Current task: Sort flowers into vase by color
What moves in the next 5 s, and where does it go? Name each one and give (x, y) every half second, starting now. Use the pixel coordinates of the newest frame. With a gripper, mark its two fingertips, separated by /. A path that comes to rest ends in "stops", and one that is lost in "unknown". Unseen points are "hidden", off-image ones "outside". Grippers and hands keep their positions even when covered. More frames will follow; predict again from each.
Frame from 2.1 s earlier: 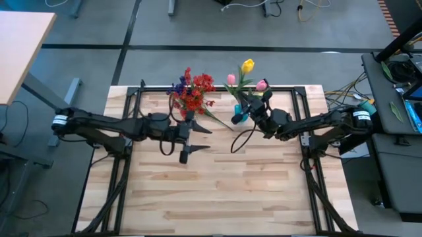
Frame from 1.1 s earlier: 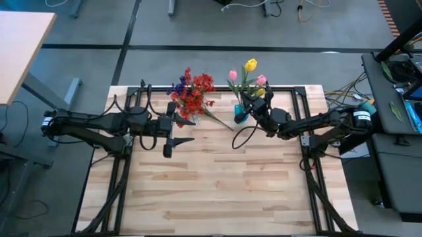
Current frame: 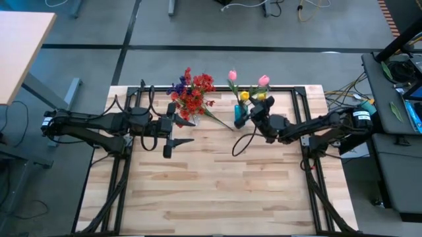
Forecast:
yellow tulip: (243, 100) (240, 111) (232, 105) (232, 105) (232, 105) (232, 105) (233, 106) stops
purple flower bunch: (205, 109) (205, 109) (205, 109) (205, 109) (205, 109) (205, 109) (205, 110) (205, 110) (204, 111) (209, 116) (214, 122)
robot's left gripper: (195, 126)/(194, 139) (195, 127)/(194, 139) (192, 127)/(191, 139) (188, 128)/(187, 140) (185, 131)/(184, 142) (183, 135)/(181, 147) (175, 132)/(173, 143) stops
robot's right gripper: (238, 100)/(244, 95) (233, 114)/(243, 107) (231, 116)/(241, 108) (225, 150)/(229, 138) (232, 151)/(236, 143) (225, 135)/(230, 129) (224, 130)/(229, 125) (224, 130)/(229, 125) (226, 130)/(226, 130) (228, 134)/(228, 134) (238, 142)/(238, 142)

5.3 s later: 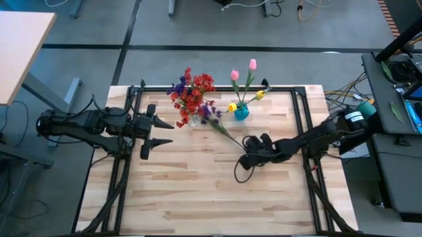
purple flower bunch: (217, 125) (223, 146) (226, 155) (227, 157) (226, 157) (227, 159) (219, 154) (228, 129) (224, 122) (217, 120) (217, 119)
robot's left gripper: (174, 129)/(173, 140) (174, 129)/(173, 140) (175, 129)/(173, 141) (178, 132)/(177, 143) (178, 132)/(177, 143) (176, 132)/(175, 143) (173, 139)/(172, 148) (177, 134)/(177, 143) (181, 138)/(181, 144) (187, 128)/(187, 132) (189, 117)/(191, 125)
robot's right gripper: (244, 148)/(244, 148) (252, 173)/(252, 173) (261, 186)/(264, 183) (235, 166)/(243, 159) (229, 165)/(234, 158) (231, 162)/(232, 162) (225, 161)/(225, 161) (226, 135)/(226, 135) (214, 135)/(214, 135) (211, 126)/(211, 126) (211, 124)/(211, 123)

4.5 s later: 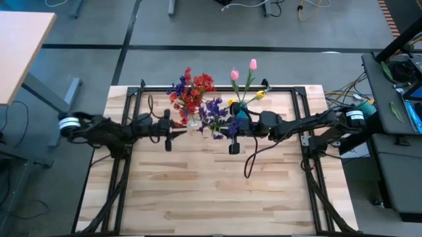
purple flower bunch: (217, 120) (217, 119) (216, 117) (216, 117) (216, 117) (216, 117) (216, 117) (215, 117) (211, 119) (205, 119) (202, 119)
robot's left gripper: (187, 128)/(187, 132) (189, 117)/(191, 125) (190, 108)/(194, 119) (193, 107)/(196, 116) (194, 107)/(196, 114) stops
robot's right gripper: (211, 126)/(211, 126) (211, 124)/(211, 123) (211, 121)/(211, 121) (211, 121)/(211, 121) (211, 121)/(211, 121) (211, 121)/(211, 121) (211, 121)/(211, 120) (211, 121)/(211, 120) (209, 124)/(209, 123) (205, 124)/(205, 123) (201, 124)/(201, 124)

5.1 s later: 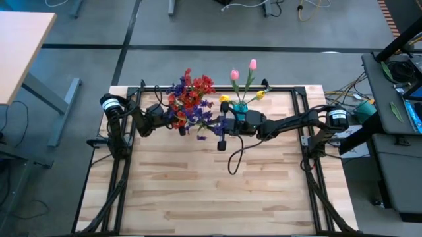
purple flower bunch: (201, 118) (201, 118) (200, 118) (198, 114) (193, 106) (190, 102) stops
robot's right gripper: (201, 124)/(201, 124) (201, 124)/(201, 124) (201, 124)/(201, 124) (201, 121)/(201, 120) (193, 107)/(193, 106) (189, 105)/(189, 105) (190, 104)/(190, 104) (190, 103)/(190, 103) (191, 104)/(191, 104) (190, 106)/(192, 102) (192, 109)/(195, 104)

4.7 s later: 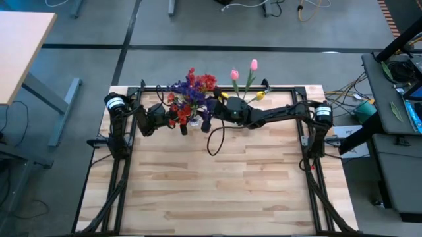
robot's right gripper: (191, 107)/(193, 101) (193, 108)/(194, 106) (194, 107)/(194, 107) (194, 108)/(194, 106) (195, 111)/(197, 105) (195, 109)/(196, 107) (195, 111)/(195, 111) (194, 111)/(194, 111) (194, 114)/(198, 107) (198, 118)/(202, 108) (198, 118)/(202, 108)

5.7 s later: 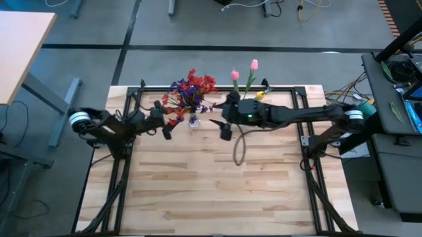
robot's left gripper: (179, 109)/(183, 118) (184, 120)/(184, 129) (186, 136)/(186, 143) (169, 161)/(169, 162) (154, 150)/(154, 150) (157, 135)/(157, 135) (158, 136)/(158, 136) (158, 137)/(158, 137) (160, 138)/(160, 138) stops
robot's right gripper: (209, 118)/(212, 107) (238, 123)/(238, 110) (273, 132)/(272, 118) (294, 138)/(291, 125) (285, 141)/(282, 129) (273, 146)/(272, 134) stops

